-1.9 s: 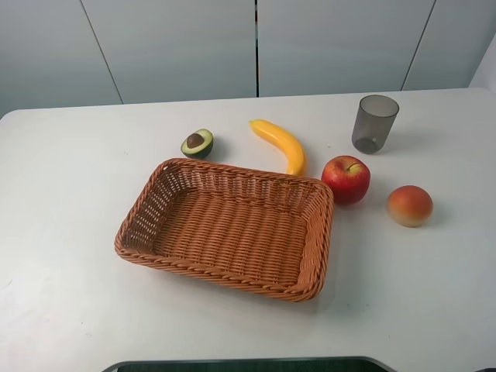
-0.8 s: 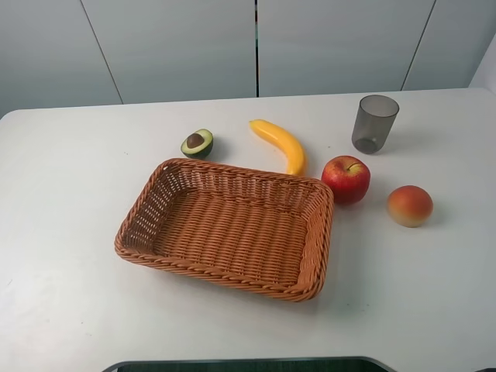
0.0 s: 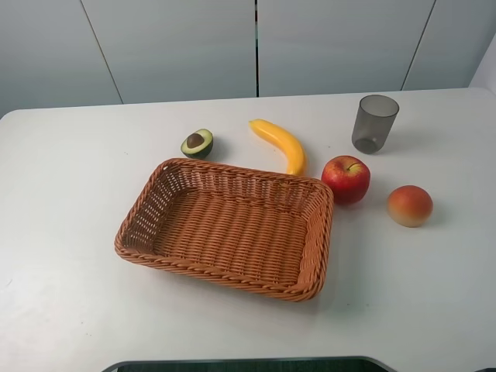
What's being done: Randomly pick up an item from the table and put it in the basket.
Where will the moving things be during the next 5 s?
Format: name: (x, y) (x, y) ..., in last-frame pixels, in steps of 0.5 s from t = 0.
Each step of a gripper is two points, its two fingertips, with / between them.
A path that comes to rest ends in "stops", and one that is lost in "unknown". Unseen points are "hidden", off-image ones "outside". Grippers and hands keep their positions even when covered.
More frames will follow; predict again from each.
yellow banana: (285, 145) (285, 145) (285, 145) (285, 145) (285, 145) (285, 145) (283, 145) (281, 145) (269, 123) (257, 99) (241, 160)
black robot gripper: outside (366, 117)/(438, 91) (308, 127)/(371, 107) (251, 139)/(304, 126) (255, 154)/(304, 141) (265, 162)/(311, 149) (271, 161)/(305, 151) (277, 160)/(299, 153) (267, 139)/(288, 128) (257, 117)/(277, 102) (242, 179)/(256, 159)

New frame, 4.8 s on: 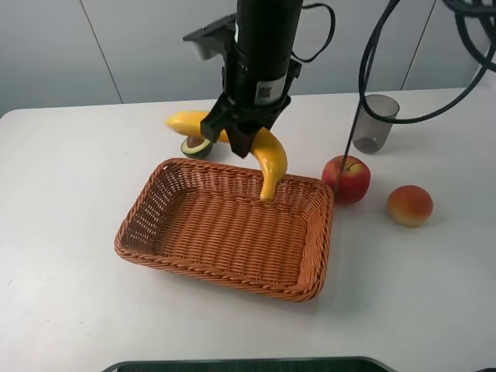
yellow banana: (238, 141) (244, 190) (249, 212) (255, 213) stops
black robot gripper: (243, 157)/(257, 139) (240, 212)/(253, 189) (239, 236)/(252, 211) (240, 235)/(259, 200) (243, 213)/(277, 175) (321, 191)/(381, 165) (440, 163)/(487, 152) outside outside outside outside

